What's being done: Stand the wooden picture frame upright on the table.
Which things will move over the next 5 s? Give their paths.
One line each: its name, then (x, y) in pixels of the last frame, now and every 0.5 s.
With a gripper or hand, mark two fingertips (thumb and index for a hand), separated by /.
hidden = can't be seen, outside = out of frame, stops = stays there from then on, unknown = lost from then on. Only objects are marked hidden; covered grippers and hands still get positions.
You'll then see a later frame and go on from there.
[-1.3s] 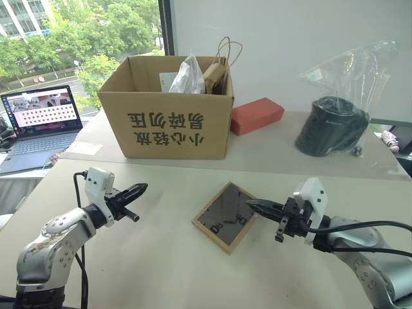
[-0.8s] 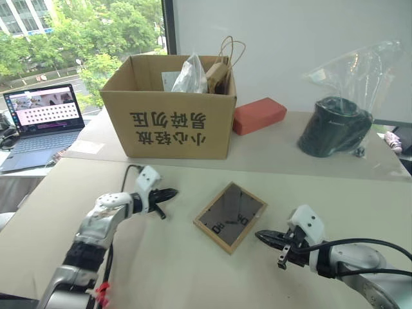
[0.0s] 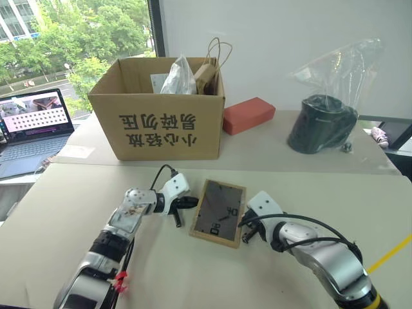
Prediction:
wooden picture frame: (219, 212) (197, 220) (187, 225) (189, 224) (190, 221) (191, 218) (192, 217) (192, 217) (194, 217) (194, 217) (195, 212)
left gripper: (199, 200)/(198, 203) (172, 209)/(172, 212) (151, 218)/(152, 226) (147, 221)/(148, 243) (161, 219)/(159, 237) (174, 218)/(169, 230) (180, 217)/(175, 227) (181, 218)/(176, 228) (182, 218)/(177, 228) (182, 218)/(177, 228) (173, 209)/(172, 223)
right gripper: (239, 221)/(241, 219) (223, 223)/(225, 221) (215, 231)/(216, 229) (216, 236)/(218, 234) (226, 225)/(227, 223) (235, 213)/(237, 211) (218, 210)/(223, 203) (183, 211)/(194, 198) (187, 209)/(200, 194) (227, 233)/(230, 205) (224, 227)/(225, 212)
human hand: outside outside (38, 174)/(41, 165) (43, 169)/(44, 159) (46, 168)/(48, 165) (48, 167)/(52, 170) (50, 166)/(53, 172) (51, 164)/(53, 171) (43, 162)/(48, 167) (46, 159)/(52, 164) (47, 163)/(55, 162)

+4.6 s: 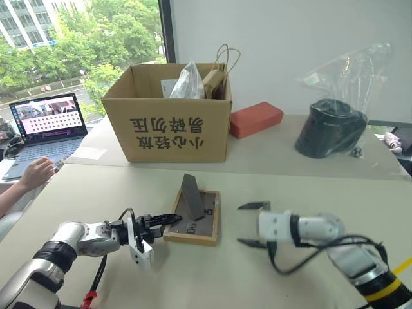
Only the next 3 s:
wooden picture frame: (194, 217) (195, 211) (195, 204) (215, 186) (228, 183) (232, 188) (231, 188)
left gripper: (182, 218)/(177, 228) (171, 207)/(171, 221) (159, 196)/(165, 215) (144, 200)/(157, 217) (150, 203)/(167, 218) (154, 205)/(172, 219) (131, 200)/(151, 206)
right gripper: (236, 239)/(237, 208) (221, 224)/(222, 213) (206, 209)/(208, 217) (224, 181)/(227, 184) (235, 179)/(240, 176) (251, 196)/(260, 187) (278, 199)/(297, 194)
human hand: (47, 158)/(53, 163) (48, 165)/(55, 162) (48, 171)/(57, 161) (53, 169)/(62, 159) stops

